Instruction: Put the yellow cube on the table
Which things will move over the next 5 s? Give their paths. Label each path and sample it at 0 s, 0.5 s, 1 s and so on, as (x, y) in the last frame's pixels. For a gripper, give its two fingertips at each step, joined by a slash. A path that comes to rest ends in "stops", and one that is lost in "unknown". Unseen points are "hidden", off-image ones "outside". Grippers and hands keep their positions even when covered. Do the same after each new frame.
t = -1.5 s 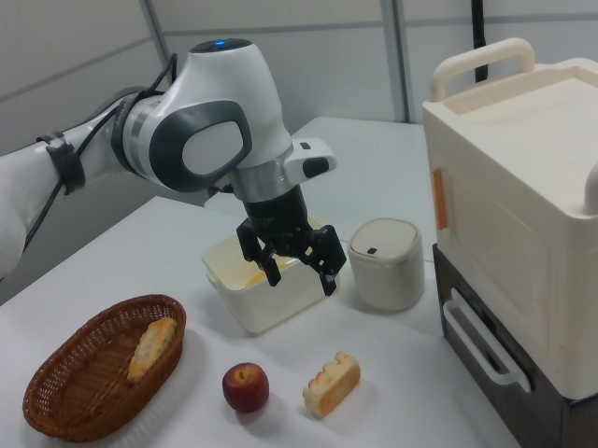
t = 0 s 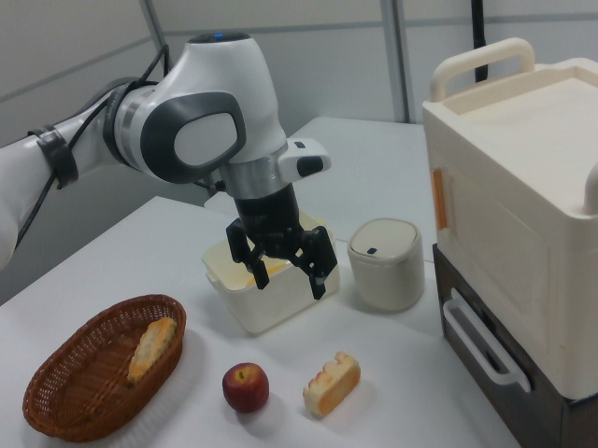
yellow cube: hidden hidden hidden hidden hidden hidden hidden hidden (403, 444) (389, 434) (375, 425)
gripper: (318, 295)/(266, 287) (324, 312)/(271, 299) (379, 365)/(316, 344) outside/(358, 433) outside outside outside outside outside (378, 414)/(341, 403) (371, 385)/(316, 371)

